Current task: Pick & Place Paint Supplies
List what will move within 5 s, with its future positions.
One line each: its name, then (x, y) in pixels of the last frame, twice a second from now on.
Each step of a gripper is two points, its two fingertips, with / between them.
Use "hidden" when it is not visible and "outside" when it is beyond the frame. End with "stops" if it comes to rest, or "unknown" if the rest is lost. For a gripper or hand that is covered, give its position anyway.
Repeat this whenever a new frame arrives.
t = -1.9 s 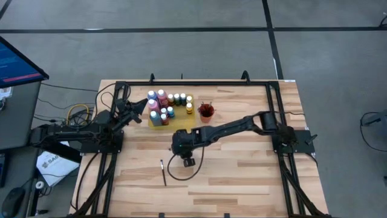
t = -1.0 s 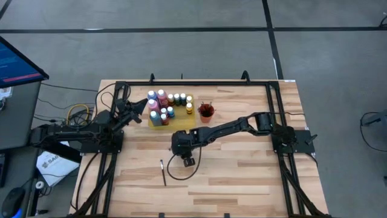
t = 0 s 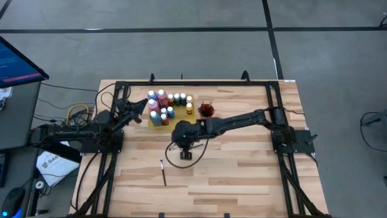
thin dark paintbrush: (191, 148) (191, 148) (191, 148) hidden hidden hidden (189, 152) (184, 144) (192, 119) (201, 110) (202, 110)
robot's right gripper: (175, 145)/(175, 145) (175, 151)/(175, 148) (176, 155)/(176, 151) (179, 156)/(179, 152) (179, 156)/(179, 152) (180, 155)/(180, 155) (174, 156)/(174, 156) (171, 146)/(171, 146) (179, 106)/(179, 106) (195, 97)/(195, 97) (196, 101)/(196, 101)

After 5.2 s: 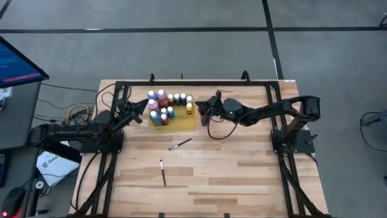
black paintbrush with silver ferrule: (180, 144) (180, 144) (180, 144) hidden hidden hidden hidden (177, 138) (179, 124) (188, 103) (203, 104)
robot's right gripper: (195, 102)/(195, 102) (194, 110)/(196, 107) (174, 128)/(175, 122) (163, 150)/(162, 142) (167, 154)/(166, 147) (168, 154)/(168, 148) (169, 152)/(169, 151) (160, 145)/(160, 145) (159, 120)/(159, 120) (184, 91)/(184, 91) (200, 94)/(200, 94)

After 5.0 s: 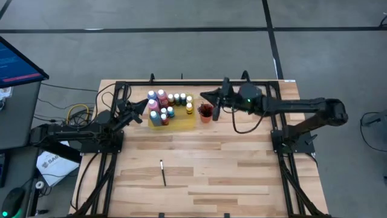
robot's right gripper: (200, 94)/(200, 94) (200, 96)/(200, 96) (196, 102)/(196, 102) (197, 103)/(197, 102) (188, 114)/(190, 110) (164, 145)/(167, 142) (158, 164)/(162, 160) (158, 161)/(165, 156) (159, 161)/(164, 157) (158, 158)/(162, 154) (159, 161)/(164, 157)

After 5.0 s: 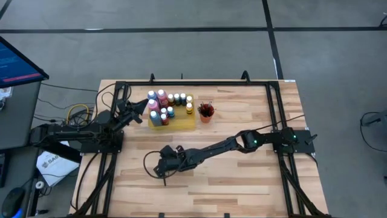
robot's left gripper: (148, 100)/(148, 100) (148, 100)/(148, 100) (148, 100)/(148, 100) (148, 100)/(148, 100) (148, 100)/(148, 100) (148, 100)/(148, 100) (147, 99)/(147, 99) (148, 102)/(148, 102) (171, 119)/(170, 122) (162, 140)/(164, 141) (162, 153)/(166, 153)
robot's right gripper: (159, 161)/(164, 157) (161, 160)/(164, 157) (166, 160)/(166, 159) (167, 160)/(167, 159) (168, 158)/(169, 157) (234, 142)/(234, 142) (282, 112)/(282, 112) (299, 91)/(299, 91) (292, 98)/(292, 98) (278, 110)/(278, 110) (280, 111)/(280, 111)

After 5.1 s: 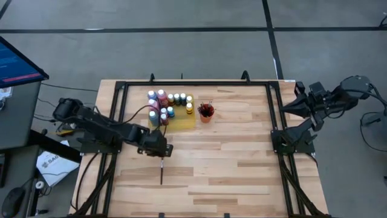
black flat-tipped paintbrush: (162, 171) (162, 171) (162, 171) (169, 157) (177, 141) (183, 124) (184, 102) (205, 101) (206, 105) (208, 108) (208, 110)
robot's left gripper: (162, 155)/(166, 155) (158, 157)/(166, 158) (157, 160)/(165, 161) (159, 158)/(160, 158) (169, 145)/(169, 145) (176, 112)/(176, 112) (175, 89)/(175, 89) (200, 86)/(200, 86) (210, 97)/(210, 97) (210, 101)/(211, 102) (207, 96)/(212, 102)
robot's right gripper: (281, 110)/(281, 110) (286, 108)/(286, 108) (286, 108)/(286, 108) (285, 109)/(285, 109) (285, 109)/(285, 109) (285, 109)/(285, 109) (285, 109)/(285, 109) (285, 108)/(285, 107) (284, 105)/(284, 105) (284, 105)/(284, 105) (283, 104)/(282, 102)

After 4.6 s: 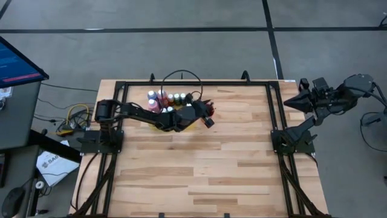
robot's left gripper: (209, 100)/(211, 102) (200, 90)/(205, 96) (158, 97)/(158, 97) (151, 109)/(151, 109) stops
robot's right gripper: (284, 104)/(284, 104) (279, 106)/(279, 104) (296, 93)/(296, 93) (286, 105)/(286, 105) (263, 123)/(263, 123) (247, 136)/(247, 136) (245, 129)/(245, 129) stops

